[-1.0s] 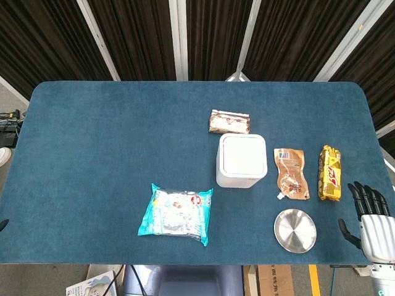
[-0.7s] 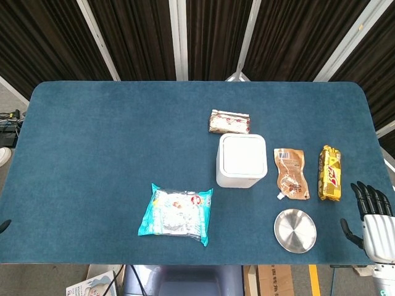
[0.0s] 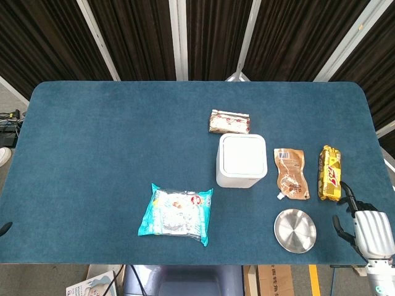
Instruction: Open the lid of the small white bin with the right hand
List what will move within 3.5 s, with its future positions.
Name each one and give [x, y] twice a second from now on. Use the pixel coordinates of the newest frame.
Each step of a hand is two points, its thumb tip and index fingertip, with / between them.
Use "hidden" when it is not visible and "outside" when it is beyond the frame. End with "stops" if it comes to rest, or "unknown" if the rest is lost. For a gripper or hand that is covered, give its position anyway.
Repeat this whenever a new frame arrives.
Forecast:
white bin lid: [243, 155] [243, 155] [243, 155] [243, 155] [244, 156] [245, 148] [246, 134] [246, 134]
right robot hand: [335, 216]/[341, 183] [311, 200]/[298, 164] [280, 190]/[264, 161] [271, 190]/[254, 164] [267, 192]/[251, 166] [274, 189]/[263, 158] [304, 195]/[304, 157] [333, 215]/[339, 179]
left robot hand: [12, 223]/[0, 188] [11, 223]/[0, 188] [9, 223]/[0, 187] [6, 222]/[0, 187] stops

